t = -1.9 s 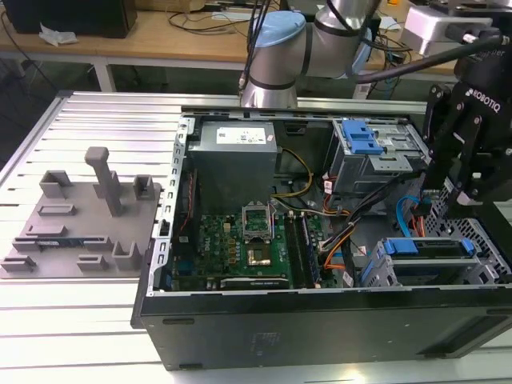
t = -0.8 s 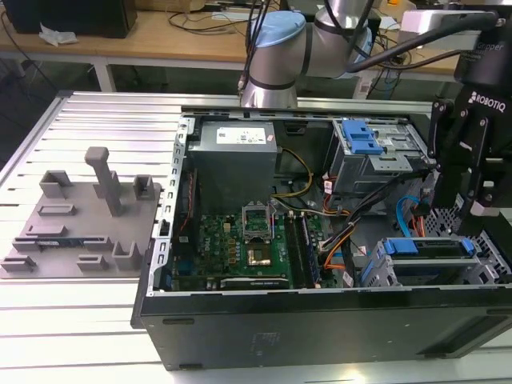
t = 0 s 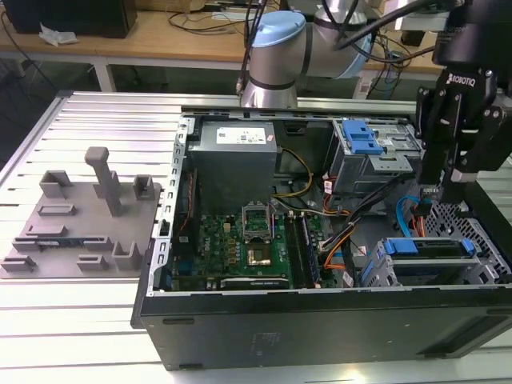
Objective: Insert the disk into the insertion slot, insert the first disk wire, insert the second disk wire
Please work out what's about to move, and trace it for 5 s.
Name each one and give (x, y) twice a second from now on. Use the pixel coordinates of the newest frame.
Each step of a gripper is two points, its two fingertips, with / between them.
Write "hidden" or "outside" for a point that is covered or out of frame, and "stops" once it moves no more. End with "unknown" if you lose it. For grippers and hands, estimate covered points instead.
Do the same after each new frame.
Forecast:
gripper: (430, 183)/(450, 200) (441, 178)/(461, 193) (450, 173)/(470, 187) (451, 174)/(469, 187) (442, 172)/(458, 185) (434, 170)/(449, 182) (433, 173)/(447, 186) (433, 178)/(447, 190) (431, 179)/(446, 191) (432, 181)/(444, 190) (431, 186)/(442, 195)

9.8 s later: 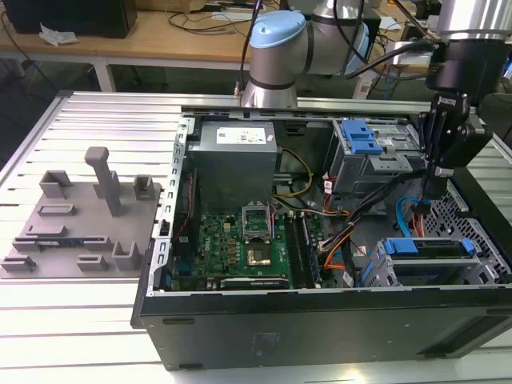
black disk power connector with colored wires: (430, 195) (433, 200) (436, 205) (439, 209) stops
gripper: (435, 190)/(437, 192) (437, 192)/(439, 194) (440, 195)/(442, 197) (445, 201)/(447, 204) (451, 213)/(453, 216) (447, 211)/(449, 214) (446, 210)/(448, 214) stops

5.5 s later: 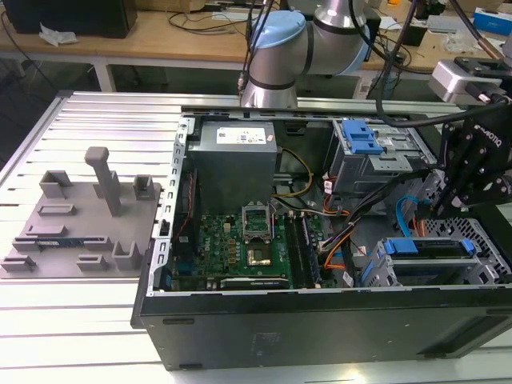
black disk power connector with colored wires: (438, 213) (445, 217) (449, 222) (450, 224) (450, 224) (450, 224) (450, 224) (450, 225) stops
gripper: (446, 210)/(448, 214) (450, 216)/(453, 220) (454, 219)/(457, 223) (455, 221)/(457, 225) (455, 221)/(457, 225) (454, 221)/(457, 225) (454, 222)/(457, 226) (456, 222)/(458, 226) (454, 222)/(457, 226) (455, 225)/(457, 229) (456, 227)/(459, 231)

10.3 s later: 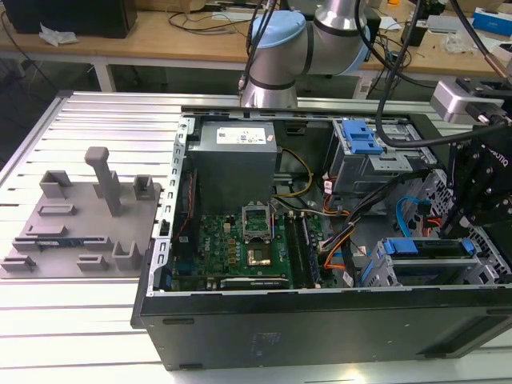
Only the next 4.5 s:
gripper: (455, 230)/(457, 234) (455, 231)/(458, 235) (455, 232)/(458, 236) (455, 233)/(458, 237) (454, 234)/(457, 238) (453, 235)/(456, 239) (452, 236)/(455, 241) (451, 238)/(453, 242) (449, 237)/(454, 244) (454, 226)/(462, 239)

